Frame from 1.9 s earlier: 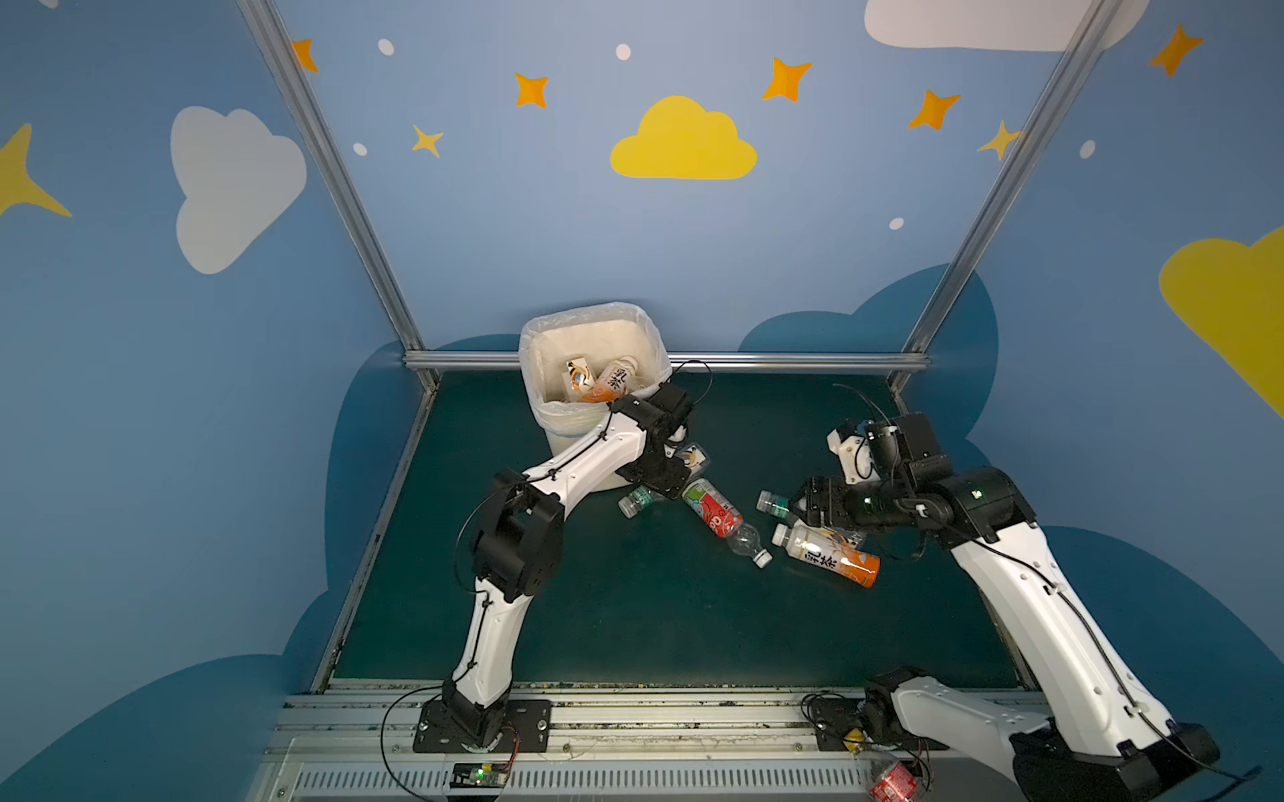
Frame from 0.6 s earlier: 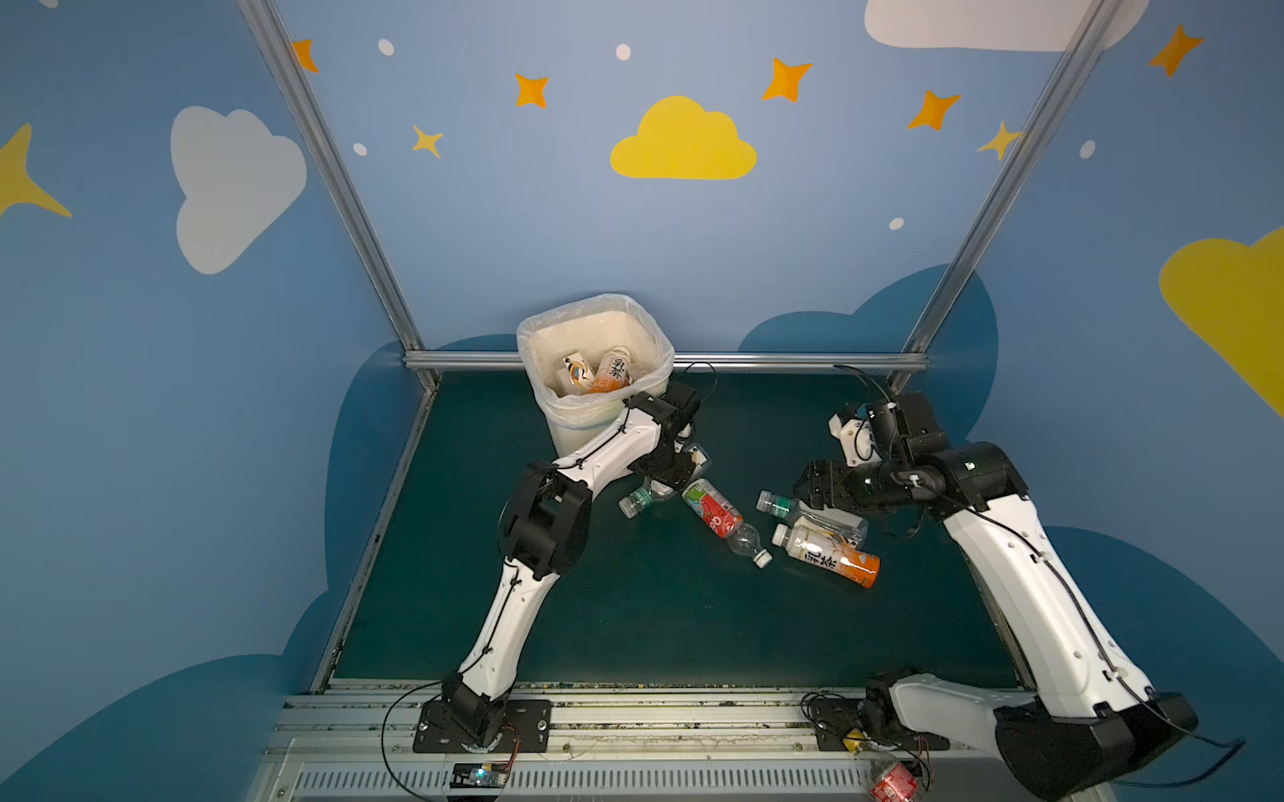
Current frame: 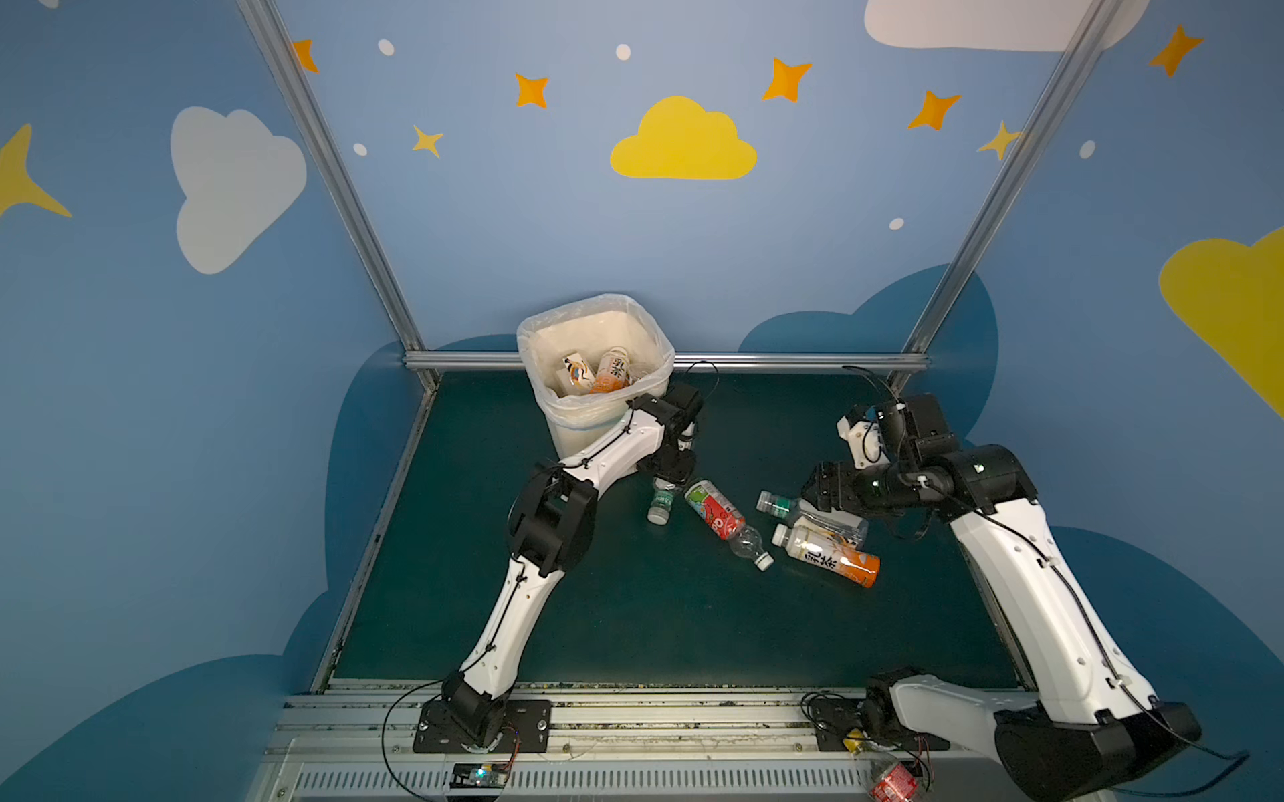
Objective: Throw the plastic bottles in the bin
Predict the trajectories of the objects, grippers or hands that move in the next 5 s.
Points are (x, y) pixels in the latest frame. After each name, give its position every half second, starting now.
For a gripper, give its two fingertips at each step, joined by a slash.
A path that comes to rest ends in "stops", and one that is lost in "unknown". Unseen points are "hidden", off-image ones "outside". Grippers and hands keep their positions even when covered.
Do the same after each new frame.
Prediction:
clear bottle with green label: (668, 481) (688, 483) (645, 432) (601, 381) hidden hidden (588, 374) stops
bottle with red label: (726, 523) (738, 531) (742, 537) stops
robot's left gripper: (657, 471)/(682, 481) (678, 475)/(699, 484) (703, 459)/(726, 471) (647, 345)/(681, 355) (580, 287)/(638, 294) (640, 392)/(695, 410) (647, 482)/(696, 491) (613, 534)/(665, 534) (562, 530)/(612, 510) (511, 541)/(566, 521) (510, 537)/(567, 520)
robot's right gripper: (804, 492)/(847, 496) (808, 493)/(851, 498) (808, 486)/(851, 492) (795, 478)/(834, 484) (792, 478)/(830, 485) (788, 486)/(826, 492) (800, 507)/(840, 513) (763, 540)/(798, 540) (741, 553)/(777, 548) (737, 551)/(773, 543) (727, 547)/(762, 537)

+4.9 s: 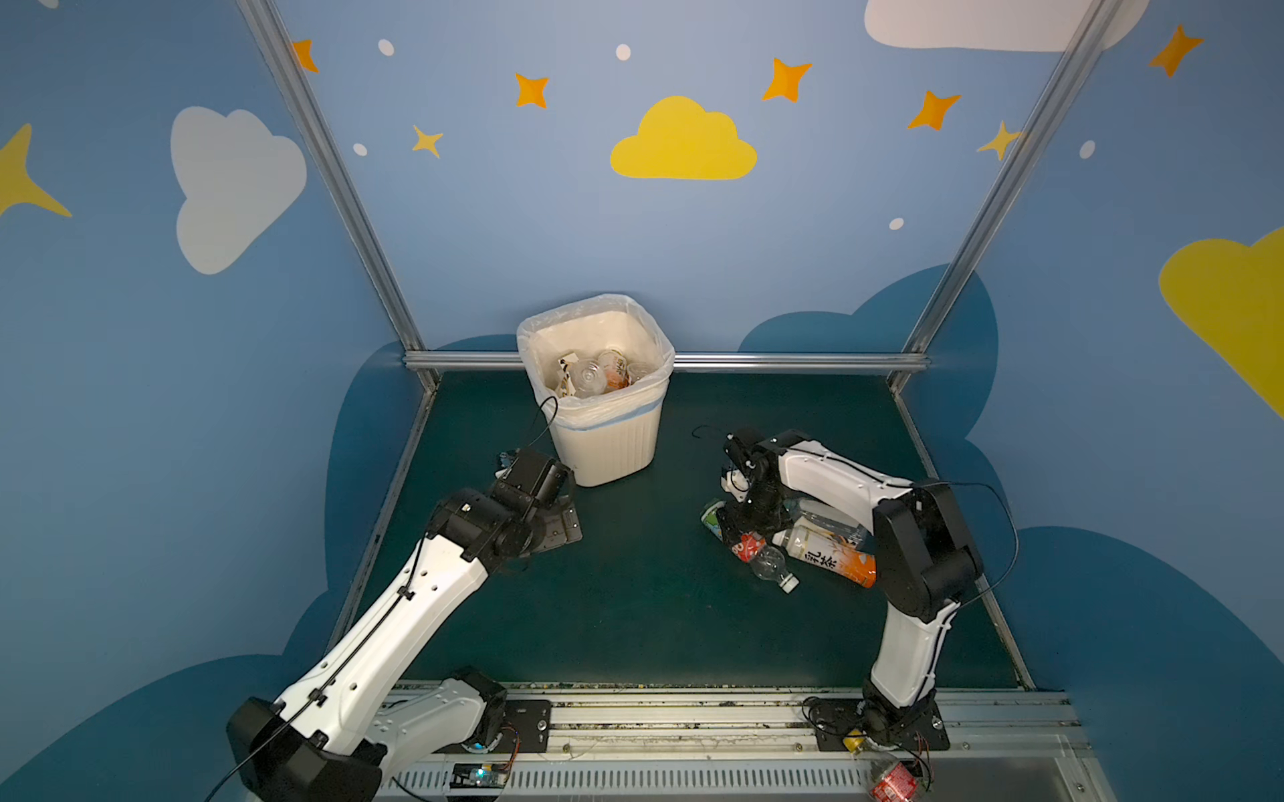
white bin with liner: (596, 387) (596, 387) (596, 387) (599, 386) (601, 386) (598, 387) (596, 387) (589, 392) (590, 395) (625, 394) (674, 397)
clear bottle with green label: (590, 377) (590, 377) (590, 377) (588, 376) (582, 378) (578, 381) (578, 381) (592, 403) (606, 417) (634, 411) (679, 417)
bottle with red label: (746, 545) (746, 539) (737, 474) (673, 389) (620, 355) (616, 352) (615, 353) (603, 364) (601, 380) (633, 386) (674, 390)
robot's left gripper: (510, 539)/(566, 522) (525, 522)/(581, 508) (531, 516)/(586, 505) (531, 502)/(587, 492) (534, 490)/(588, 475) (513, 448)/(560, 420) (499, 444)/(541, 411) (495, 387)/(531, 354) (520, 370)/(550, 343) (559, 360)/(582, 340) (617, 390)/(642, 372)
robot's right gripper: (727, 545)/(762, 536) (731, 544)/(754, 538) (730, 500)/(752, 496) (631, 278)/(667, 274) (695, 304)/(730, 311) (708, 311)/(734, 312) (663, 366)/(687, 371) (661, 369)/(669, 371) (674, 366)/(677, 367) (701, 365)/(705, 367) (757, 352)/(761, 354)

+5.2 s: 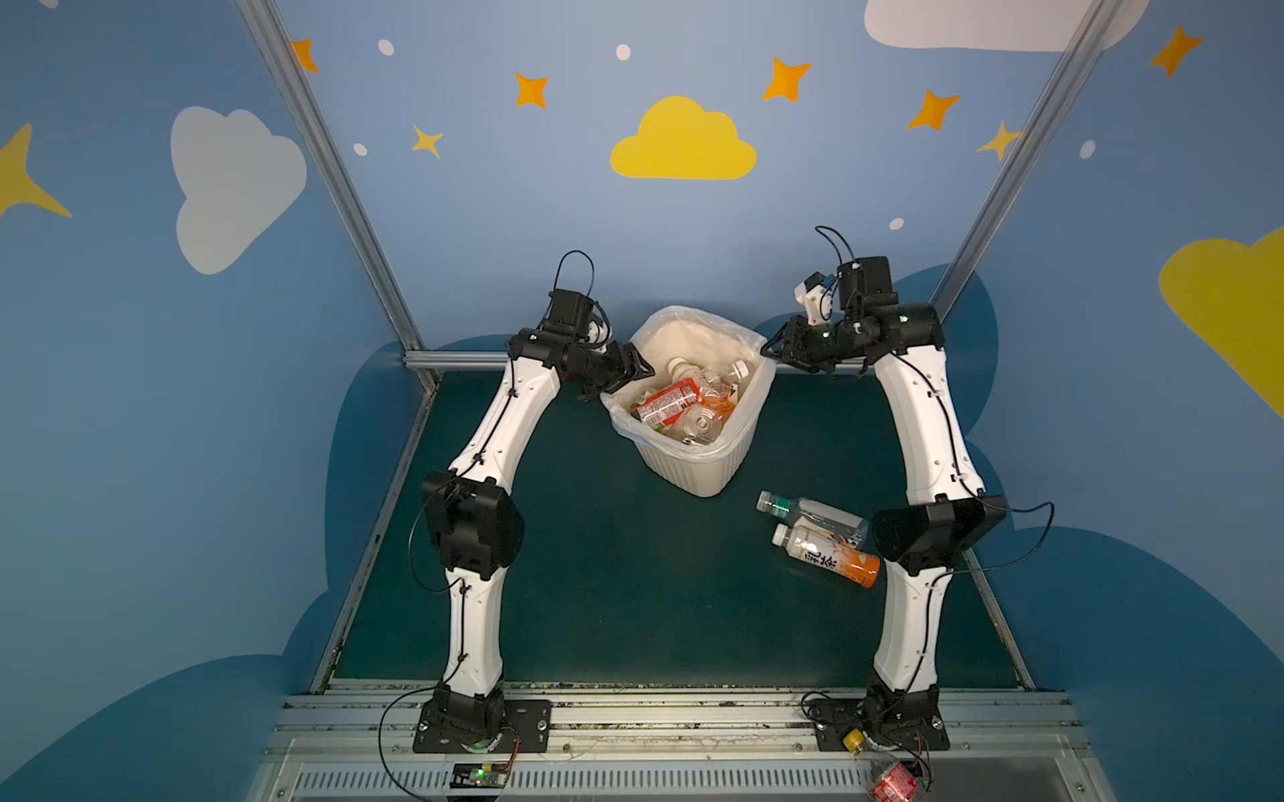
clear bottle with green label: (696, 421) (708, 415) (714, 409) (728, 399) stops
bottle with red label: (688, 393) (698, 393) (704, 389) (716, 379) stops
clear bottle with green label: (813, 517) (813, 517) (813, 517) (813, 517) (813, 517) (813, 517) (813, 517) (805, 523) (746, 581) stops
orange and white bottle: (829, 555) (829, 555) (829, 555) (829, 555) (829, 555) (829, 555) (829, 555) (825, 561) (825, 650) (826, 667) (827, 670)
robot's left gripper: (627, 392)/(653, 375) (639, 382)/(664, 364) (643, 375)/(668, 354) (649, 354)/(677, 331) (610, 340)/(639, 329) (693, 483)/(728, 502) (758, 523)/(786, 542) (719, 494)/(752, 517) (660, 515)/(702, 532) (703, 589)/(748, 619) (704, 582)/(742, 606)
robot's right gripper: (764, 350)/(775, 355) (766, 336)/(797, 349) (780, 335)/(806, 352) (788, 325)/(812, 343) (834, 335)/(863, 355) (857, 441)/(891, 463) (849, 490)/(885, 511) (819, 513)/(854, 531) (759, 549)/(795, 564) (781, 502)/(817, 518) (786, 500)/(822, 516)

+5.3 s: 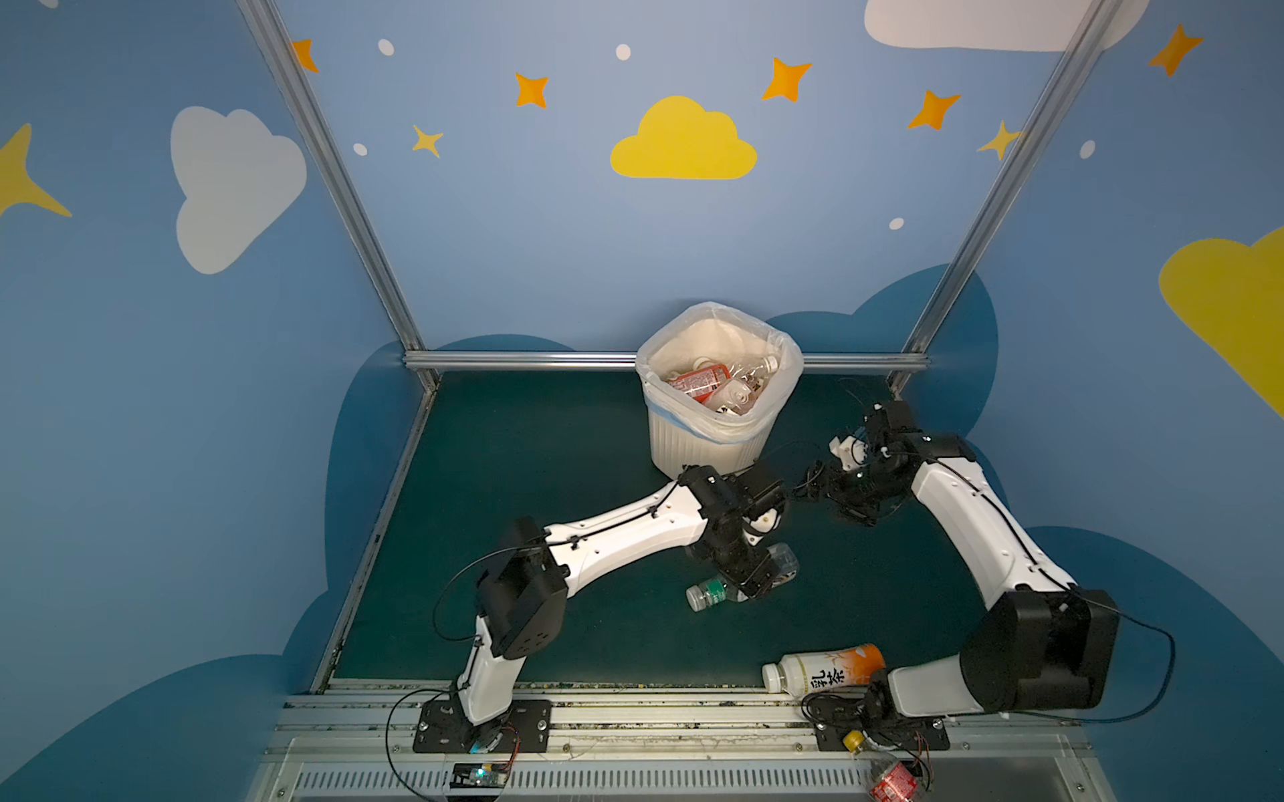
clear bottle with green label: (744, 577) (744, 577) (744, 577) (743, 577) (736, 547) (673, 400) (704, 362) (707, 353) (692, 352) stops
robot's left gripper: (726, 564)/(764, 593) (727, 543)/(762, 581) (736, 554)/(766, 588) (746, 560)/(766, 583) (739, 523)/(758, 542) (640, 375)/(679, 391) (671, 297)/(724, 318) (619, 258)/(688, 283) (583, 397)/(642, 408) (617, 507)/(669, 512) (711, 579)/(751, 610)
robot's right gripper: (794, 497)/(830, 513) (818, 493)/(854, 511) (826, 496)/(863, 515) (834, 500)/(871, 520) (841, 499)/(879, 519) (837, 475)/(872, 495) (828, 467)/(863, 484) (825, 469)/(859, 486) (788, 516)/(822, 519) (778, 569)/(819, 567) (793, 501)/(826, 524)

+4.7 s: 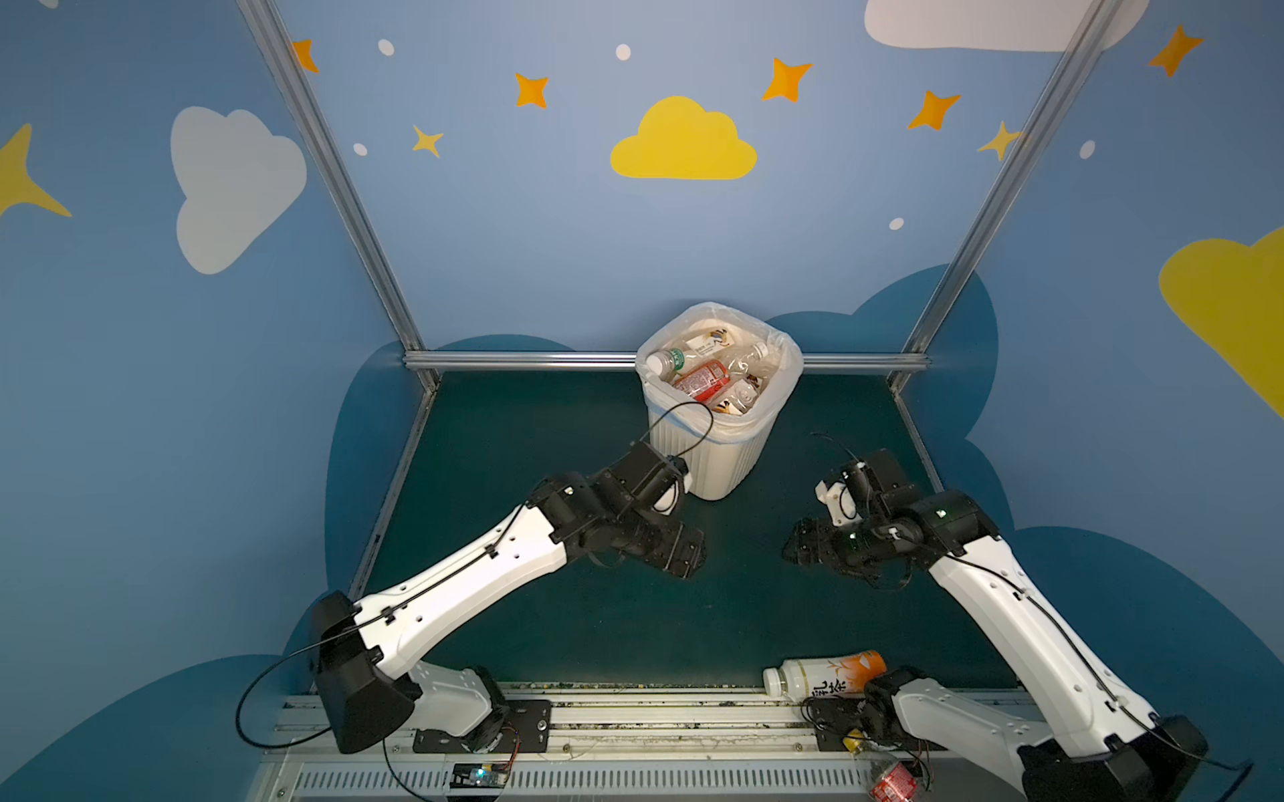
orange and white bottle: (829, 676) (828, 675) (827, 673) (827, 672) (827, 672) (827, 668) (797, 624) (765, 577) (766, 479) (778, 501) (790, 494)
robot's left gripper: (653, 539)/(702, 558) (742, 600)/(777, 638) (785, 619)/(811, 666) (804, 644)/(828, 692) (806, 654)/(827, 697) (808, 656)/(821, 681) (756, 609)/(771, 629) (731, 582)/(747, 600) (741, 451)/(767, 477) (697, 333)/(726, 350) (622, 360)/(659, 373)
robot's right gripper: (784, 553)/(826, 563) (794, 492)/(825, 515) (823, 480)/(848, 506) (830, 479)/(853, 505) (830, 480)/(852, 506) (834, 481)/(856, 507) (840, 477)/(861, 505) (842, 474)/(863, 502) (843, 473)/(864, 501) (845, 458)/(867, 484) (809, 518)/(839, 545)

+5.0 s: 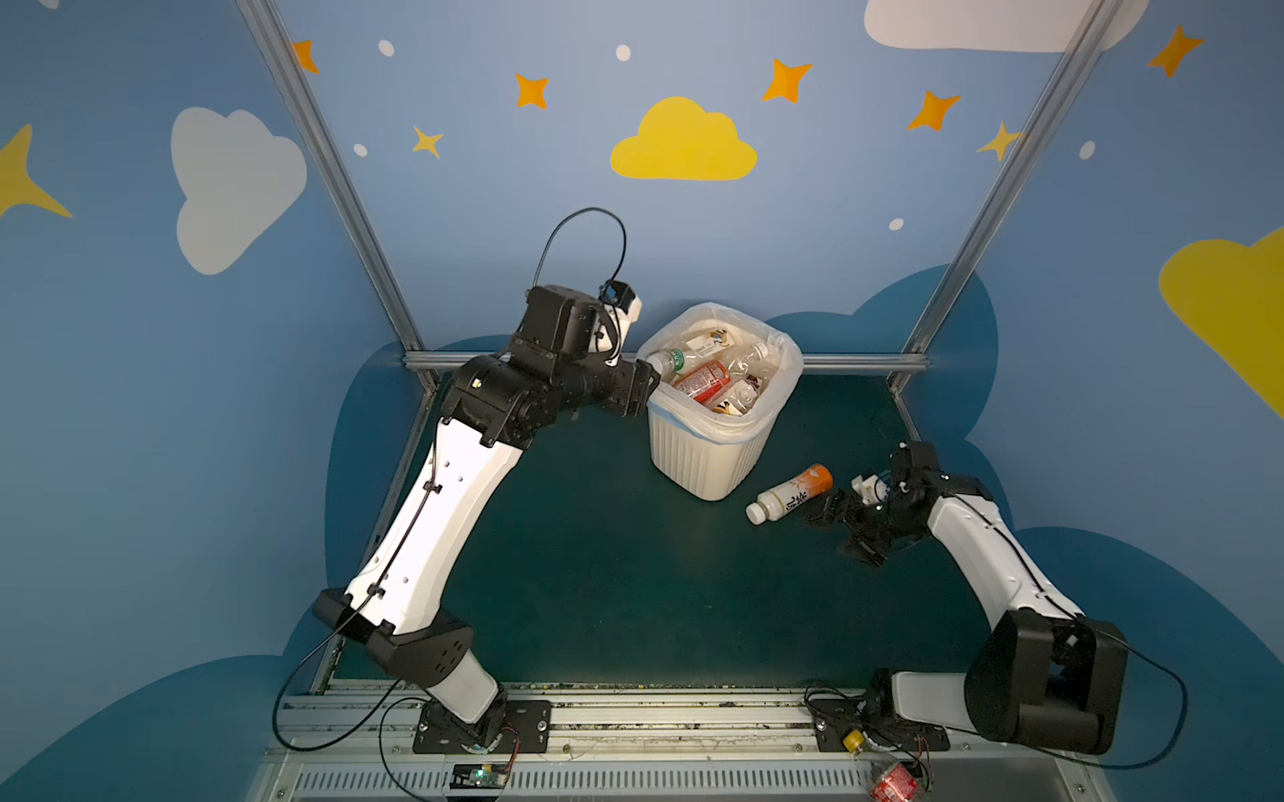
orange and white bottle: (790, 493) (792, 493) (792, 494) (799, 503) (827, 483) (738, 339) (664, 433) (590, 527) (607, 543) (619, 556) (626, 563)
robot's left gripper: (616, 367)/(654, 379) (546, 456)/(585, 443) (517, 461)/(557, 445) (509, 469)/(547, 452) (527, 494)/(562, 474) (537, 493)/(571, 471) (547, 487)/(577, 468) (554, 510)/(583, 495) (589, 526)/(625, 530) (605, 540)/(637, 555) (612, 557)/(639, 571)
robot's right gripper: (807, 521)/(837, 547) (789, 484)/(821, 508) (773, 484)/(806, 504) (784, 501)/(804, 512) (815, 479)/(837, 490) (737, 309)/(761, 322) (767, 331)/(793, 353) (793, 329)/(822, 345) (791, 381)/(820, 394) (807, 390)/(835, 404) (817, 391)/(845, 407)

